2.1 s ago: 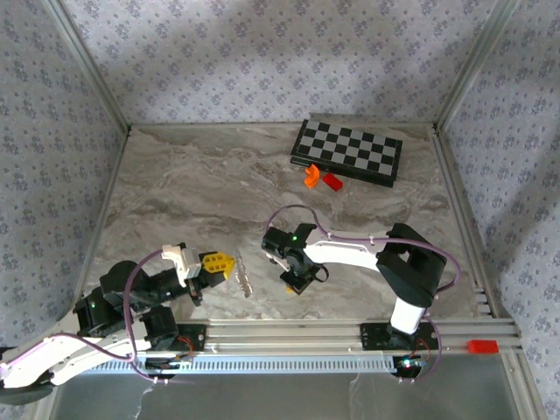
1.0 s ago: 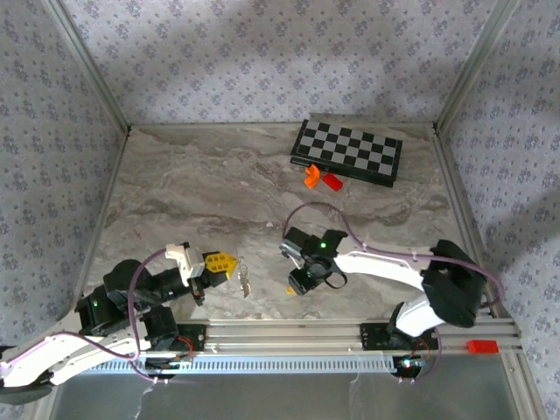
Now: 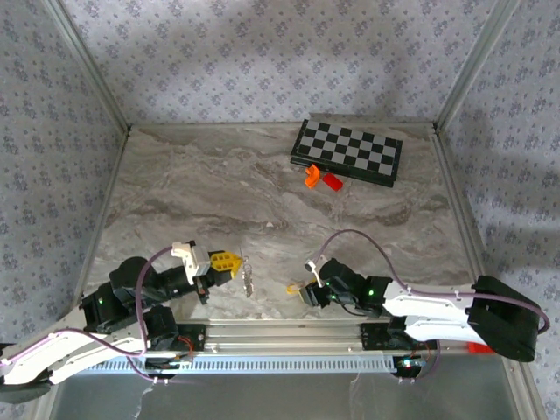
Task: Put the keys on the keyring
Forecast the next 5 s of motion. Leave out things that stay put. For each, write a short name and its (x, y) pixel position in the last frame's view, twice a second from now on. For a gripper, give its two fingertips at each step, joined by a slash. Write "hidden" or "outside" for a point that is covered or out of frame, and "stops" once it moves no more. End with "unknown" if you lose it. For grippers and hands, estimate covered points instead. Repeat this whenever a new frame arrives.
key with yellow tag: (292, 289) (292, 289) (292, 288) (294, 284) (297, 280) (291, 275) (288, 274) (287, 282) (288, 291) stops
robot's right gripper: (302, 290)/(310, 284) (303, 290)/(309, 285) (302, 287)/(305, 285) (302, 287)/(303, 287) (301, 276)/(301, 276) (296, 269)/(296, 269) (295, 275)/(295, 275) (301, 291)/(301, 291) (298, 295)/(304, 290) (303, 295)/(317, 286) (301, 292)/(311, 289)

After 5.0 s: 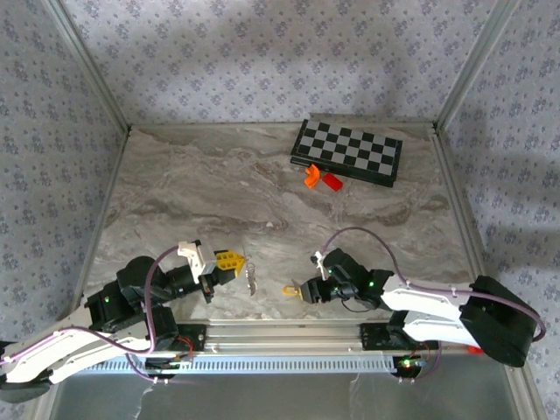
metal keyring holder: (249, 272) (250, 272) (250, 272) (250, 272) (250, 272) (250, 272) (250, 272) (250, 272) (250, 273) (255, 276) (270, 284)
key with yellow tag: (290, 291) (290, 291) (289, 290) (289, 290) (288, 290) (288, 290) (288, 290) (289, 290) (290, 292) (296, 294) (291, 276)
robot's left gripper: (245, 258)/(245, 258) (245, 258)/(245, 258) (245, 258)/(245, 258) (245, 258)/(245, 258) (245, 258)/(245, 258) (245, 258)/(245, 258) (245, 258)/(245, 258) (245, 258)/(245, 258) (245, 258)/(245, 259) (248, 262)/(248, 262) (263, 270)/(263, 270)
robot's right gripper: (301, 292)/(311, 289) (301, 291)/(308, 289) (297, 291)/(300, 290) (298, 294)/(301, 293) (298, 294)/(305, 291) (300, 293)/(306, 291) (300, 293)/(303, 291) (297, 292)/(301, 291) (297, 294)/(297, 293) (295, 284)/(295, 283) (289, 269)/(289, 268)

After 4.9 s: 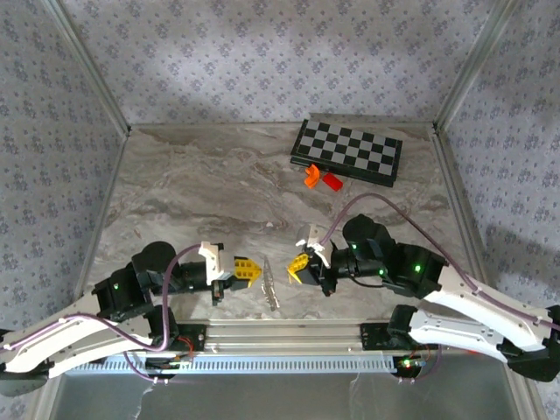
key with yellow tag: (291, 275) (291, 283) (288, 283) (285, 282) (282, 281) stops
robot's right gripper: (289, 270)/(290, 270) (288, 278)/(288, 278) (282, 276)/(282, 276) (279, 274)/(280, 274) stops

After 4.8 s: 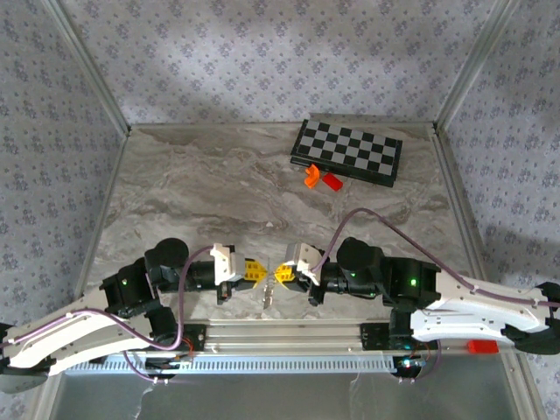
robot's right gripper: (276, 275)/(276, 274) (278, 276)/(278, 276) (279, 277)/(279, 276) (279, 276)/(279, 276) (279, 275)/(279, 275) (280, 275)/(280, 274) (284, 280)/(287, 269) (287, 277)/(291, 264) (278, 277)/(280, 266) (275, 277)/(277, 267) (273, 276)/(274, 269)

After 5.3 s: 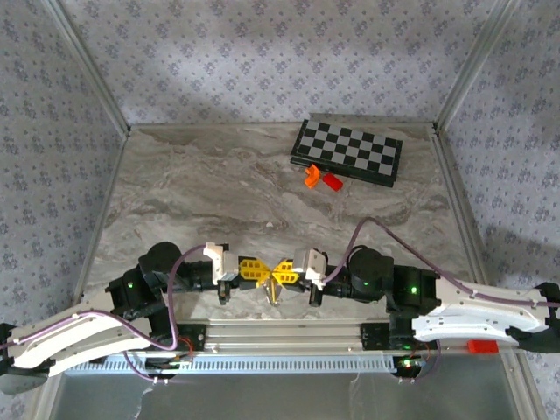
key with yellow tag: (273, 288) (277, 279) (277, 283) (278, 282) (278, 280) (279, 277) (279, 276) (280, 274) (280, 275) (281, 277) (283, 278)
robot's right gripper: (274, 274)/(274, 272) (275, 271)/(275, 270) (280, 275)/(280, 274) (279, 275)/(279, 274) (279, 273)/(279, 271) (279, 273)/(282, 258) (274, 270)/(275, 263) (276, 268)/(276, 268) stops

